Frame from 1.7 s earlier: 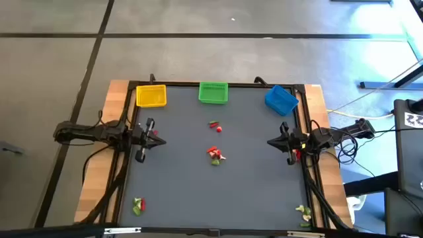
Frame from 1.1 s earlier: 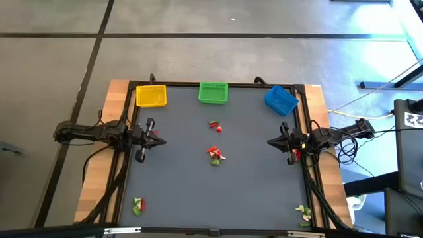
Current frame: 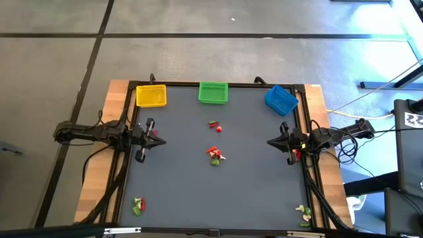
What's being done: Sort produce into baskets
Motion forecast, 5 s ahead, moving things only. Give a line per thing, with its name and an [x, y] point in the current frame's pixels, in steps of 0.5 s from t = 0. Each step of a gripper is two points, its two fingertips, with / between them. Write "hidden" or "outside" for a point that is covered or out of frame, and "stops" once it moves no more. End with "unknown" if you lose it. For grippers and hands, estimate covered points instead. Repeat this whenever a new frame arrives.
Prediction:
robot's left gripper: [166, 143]/[165, 144] [162, 134]/[162, 134] [155, 125]/[155, 125] [158, 118]/[158, 118] [181, 119]/[181, 119] [191, 106]/[192, 108] [199, 97]/[204, 105] [206, 102]/[211, 110] [208, 112]/[213, 120] [207, 114]/[212, 122] [213, 121]/[216, 129]
robot's right gripper: [267, 143]/[267, 142] [267, 143]/[267, 142] [267, 141]/[267, 141] [267, 139]/[267, 139] [268, 131]/[268, 131] [273, 119]/[273, 119] [276, 110]/[279, 107] [274, 111]/[278, 107] [275, 110]/[279, 107] [272, 116]/[274, 112] [272, 115]/[274, 111]

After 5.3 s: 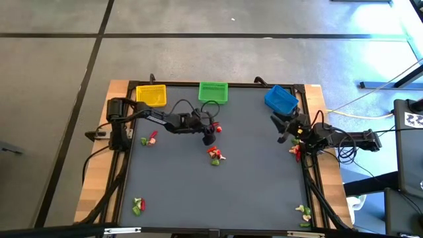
red chili pepper: [214, 125] [214, 125] [214, 125] [215, 126] [215, 126] [215, 127] [211, 121] [202, 112] [190, 102] hidden hidden
robot's left gripper: [212, 122]/[216, 129] [211, 124]/[214, 130] [211, 125]/[213, 131] [212, 127]/[214, 133] [213, 127]/[215, 133] [213, 127]/[215, 131] [214, 127]/[214, 128] [205, 115]/[206, 117] [181, 102]/[183, 104] [160, 98]/[162, 99] [151, 99]/[153, 100]

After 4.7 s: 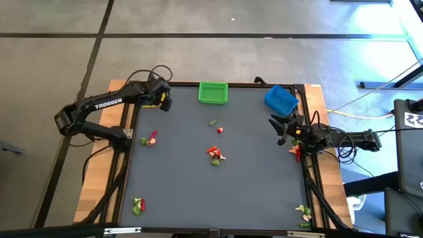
robot's left gripper: [154, 97]/[157, 98] [150, 99]/[153, 100] [150, 97]/[156, 99] [165, 99]/[171, 102] [187, 102]/[192, 107] [202, 109]/[207, 114] [208, 116]/[213, 121] [210, 118]/[214, 123] [211, 121]/[215, 126] [212, 121]/[213, 123] [212, 121]/[213, 122]

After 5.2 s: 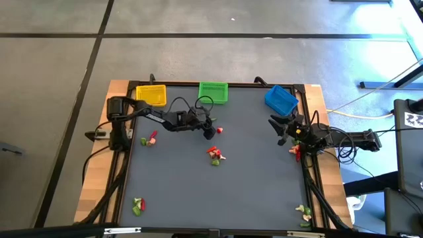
green chili pepper: [213, 120] [202, 110] hidden hidden hidden hidden hidden hidden hidden [157, 101] [157, 101]
robot's left gripper: [212, 120]/[213, 121] [205, 111]/[206, 113] [181, 99]/[182, 100] [161, 93]/[162, 94] [157, 94]/[158, 95] [153, 98]/[155, 99] [152, 99]/[155, 100] [153, 95]/[159, 98] [170, 103]/[175, 107] [171, 121]/[176, 125] [157, 129]/[162, 133]

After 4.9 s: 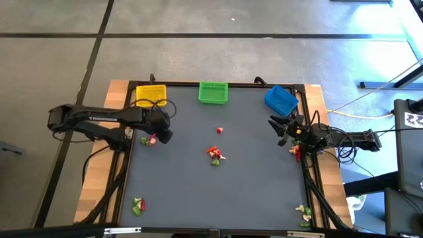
robot's left gripper: [157, 129]/[163, 132] [155, 131]/[161, 135] [155, 134]/[160, 138] [153, 134]/[159, 137] [154, 133]/[159, 136] [158, 134]/[159, 134] [159, 133]/[160, 133] [165, 126]/[166, 127] [163, 110]/[164, 110] [156, 98]/[157, 99] [153, 95]/[154, 95]

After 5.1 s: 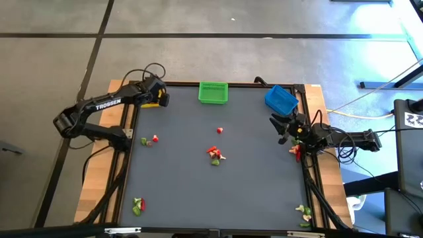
red and white radish: [155, 138] [155, 138] [155, 138] [155, 138] [155, 138] [153, 139] [153, 140] hidden hidden [191, 127] [210, 131]
robot's left gripper: [152, 94]/[155, 95] [156, 100]/[161, 102] [165, 117]/[170, 120] [164, 125]/[170, 128] [162, 128]/[168, 132] [154, 135]/[161, 139] [153, 139]/[159, 144] [156, 139]/[158, 141] [165, 135]/[166, 137] [192, 129]/[193, 130] [210, 133]/[210, 135]
robot's right gripper: [270, 118]/[272, 115] [269, 119]/[271, 116] [268, 123]/[269, 119] [268, 123]/[269, 119] [268, 124]/[269, 119] [268, 124]/[269, 119] [268, 123]/[270, 119] [267, 127]/[268, 123] [267, 129]/[267, 124] stops

